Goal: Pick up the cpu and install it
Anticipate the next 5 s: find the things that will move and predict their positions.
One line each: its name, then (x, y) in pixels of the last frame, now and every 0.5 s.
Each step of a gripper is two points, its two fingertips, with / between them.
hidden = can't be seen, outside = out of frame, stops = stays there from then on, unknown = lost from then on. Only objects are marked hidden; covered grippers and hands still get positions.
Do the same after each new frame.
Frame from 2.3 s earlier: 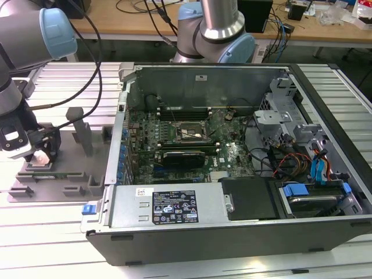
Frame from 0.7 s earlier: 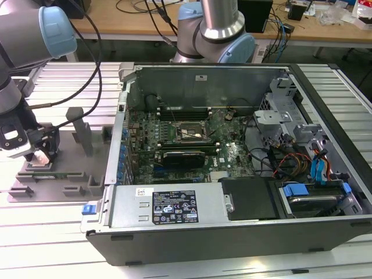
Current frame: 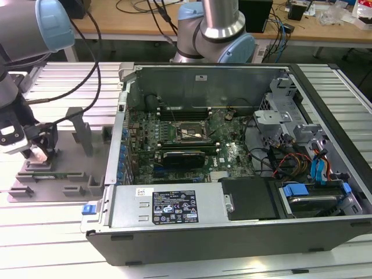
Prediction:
square silver CPU chip: (38, 155) (33, 148) (30, 143) (27, 140) (22, 133) (14, 121) (10, 114) (6, 107) (3, 101) (1, 96) (8, 95)
gripper: (53, 157)/(34, 158) (49, 151)/(29, 151) (46, 146)/(25, 146) (45, 145)/(25, 146) (40, 136)/(18, 137) (33, 125)/(10, 125) (27, 114)/(3, 114) (23, 106)/outside (19, 101)/outside (19, 100)/outside (28, 100)/(3, 100)

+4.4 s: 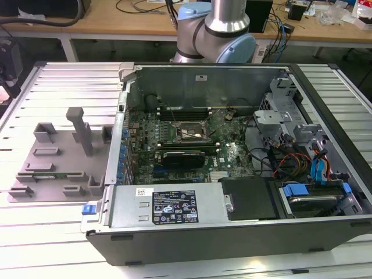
square silver CPU chip: (0, 96) (7, 96) (15, 95) (24, 95) (34, 95) (44, 95) (55, 95) (66, 95) (76, 95) (89, 95) (103, 95)
gripper: (19, 101)/outside (26, 100)/outside (35, 100)/(10, 100) (45, 100)/(19, 100) (54, 100)/(29, 100) (63, 100)/(38, 99) (74, 99)/(49, 99) (85, 99)/(60, 99) (95, 99)/(71, 99) (103, 99)/(78, 99) (115, 99)/(91, 98)

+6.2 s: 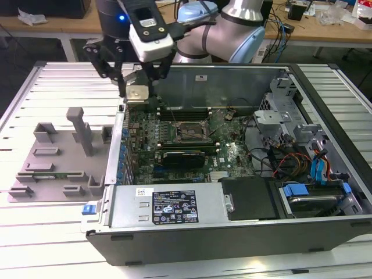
square silver CPU chip: (137, 94) (151, 94) (164, 94) (178, 94) (192, 94) (194, 94) (196, 95) (198, 96) (198, 98) stops
gripper: (150, 98)/(126, 98) (170, 98)/(147, 98) (185, 97)/(162, 97) (196, 97)/(173, 97) (204, 97)/(181, 97) (209, 97)/(186, 97) (209, 98)/(186, 98) (209, 99)/(186, 99) (209, 101)/(186, 101) stops

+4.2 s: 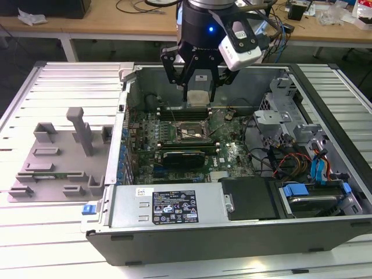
square silver CPU chip: (198, 98) (198, 99) (198, 101) (198, 103) (198, 105) (197, 107) (197, 109) (197, 110) (196, 111) (195, 113) (195, 115)
gripper: (209, 101)/(186, 101) (209, 102)/(186, 102) (209, 104)/(187, 104) (209, 106)/(187, 107) (208, 107)/(187, 107) (208, 109)/(187, 109) (207, 111)/(187, 111) (207, 111)/(186, 111) (205, 113)/(186, 113) (205, 115)/(185, 115) (205, 116)/(185, 116)

